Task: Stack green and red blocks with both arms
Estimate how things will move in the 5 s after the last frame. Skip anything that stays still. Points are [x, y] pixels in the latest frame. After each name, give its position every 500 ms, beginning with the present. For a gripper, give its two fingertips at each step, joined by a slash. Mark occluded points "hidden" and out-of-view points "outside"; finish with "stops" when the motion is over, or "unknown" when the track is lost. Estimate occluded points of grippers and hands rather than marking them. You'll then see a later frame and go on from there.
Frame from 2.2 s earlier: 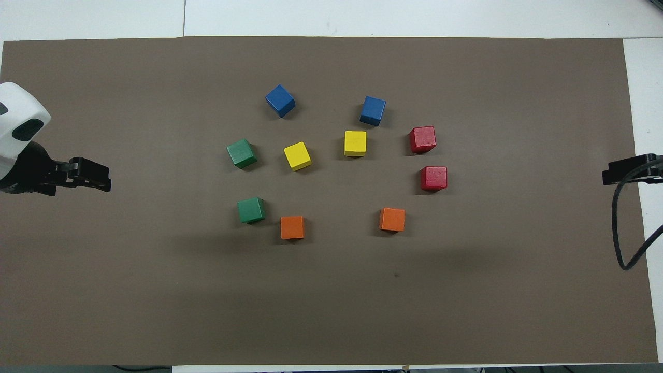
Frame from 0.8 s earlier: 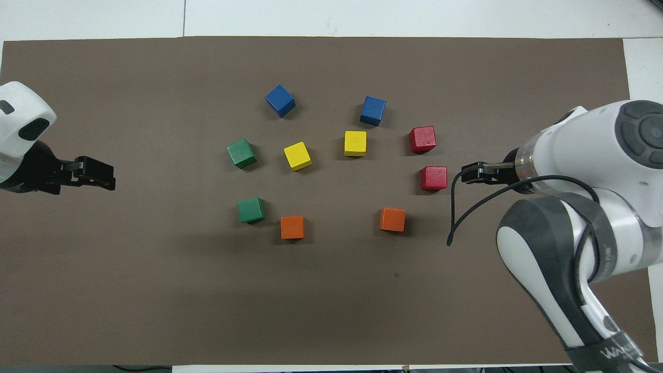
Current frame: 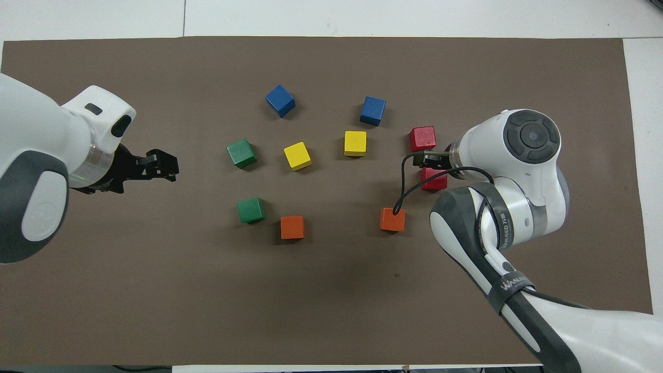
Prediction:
green block: [251, 210] [251, 210] [251, 210] [251, 210] [251, 210] [251, 210] [251, 210] [233, 198] [183, 179] [128, 168] [125, 168]
red block: [434, 178] [434, 178] [434, 178] [434, 178] [434, 178] [460, 168] [509, 157] [531, 160] [532, 162] [527, 164] [526, 167]
robot's left gripper: [180, 174]/[133, 186] [221, 183]/[178, 196] [243, 195]/[204, 207] [264, 211]/[227, 224] [266, 205]/[231, 219] [270, 199]/[237, 213] [267, 201]/[239, 212] [241, 187]/[219, 195] [154, 171]/[131, 171] [136, 162]/[113, 161] [138, 168]/[116, 168]
robot's right gripper: [460, 167]/[422, 162] [459, 169]/[421, 164] [456, 175]/[420, 170] [454, 177]/[418, 172] [448, 177]/[422, 174] [461, 167]/[440, 165] [523, 150]/[500, 153] [546, 158]/[524, 160] [539, 158]/[517, 160] [537, 160]/[516, 162] [536, 163]/[516, 165]

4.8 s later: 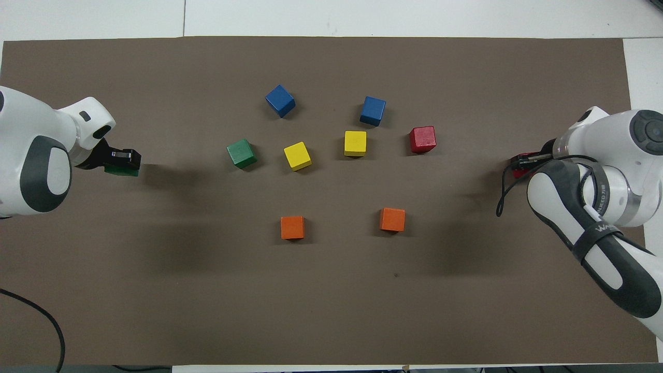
green block: [241, 153] [241, 153] [241, 153] [241, 153] [241, 153] [241, 153] [241, 153] [241, 154] [238, 157] [202, 153] [140, 152]
robot's left gripper: [134, 164]/[112, 163] [140, 171]/[119, 170] [141, 171]/[120, 172] [144, 172]/[122, 173] [141, 151]/[103, 155] [219, 137]/[183, 152] [247, 141]/[214, 158] [252, 140]/[220, 157] [250, 141]/[222, 156] [229, 145]/[208, 153] [140, 145]/[116, 144]
robot's right gripper: [537, 162]/[516, 164] [536, 163]/[515, 165] [536, 163]/[515, 166] [548, 161]/[512, 165] [513, 143]/[471, 144] [466, 137]/[426, 138] [455, 134]/[417, 134] [447, 134]/[410, 133] [440, 135]/[405, 134] [439, 136]/[407, 135] [444, 142]/[424, 141]

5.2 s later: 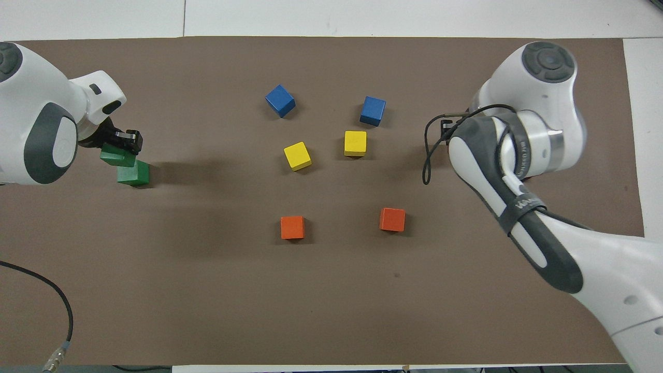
red block: hidden [507, 145] [540, 155] [542, 160] stops
robot's left gripper: [133, 148]/[109, 146] [127, 152]/[105, 153] [132, 157]/[110, 157] [130, 159]/[108, 159] [137, 160]/[106, 161] [135, 156]/[97, 157] [99, 153]/[53, 155] [73, 175]/[20, 176] [67, 182]/[11, 182] [71, 184]/[15, 183] [84, 178]/[30, 176]
robot's right gripper: [471, 140]/[449, 140] [547, 148]/[523, 150] [559, 157]/[536, 160] [555, 157]/[533, 159] [553, 156]/[531, 158] [548, 154]/[526, 157] stops

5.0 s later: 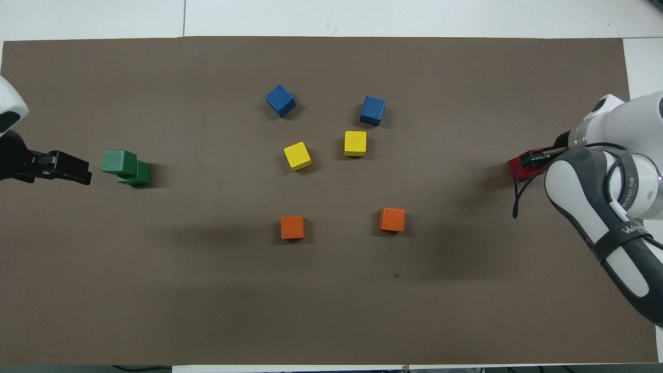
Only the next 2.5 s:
robot's right gripper: [546, 159]/[525, 162] [547, 162]/[522, 165] [554, 161]/[517, 166] [581, 146]/[537, 152] [643, 166]/[586, 173] outside/[610, 186]

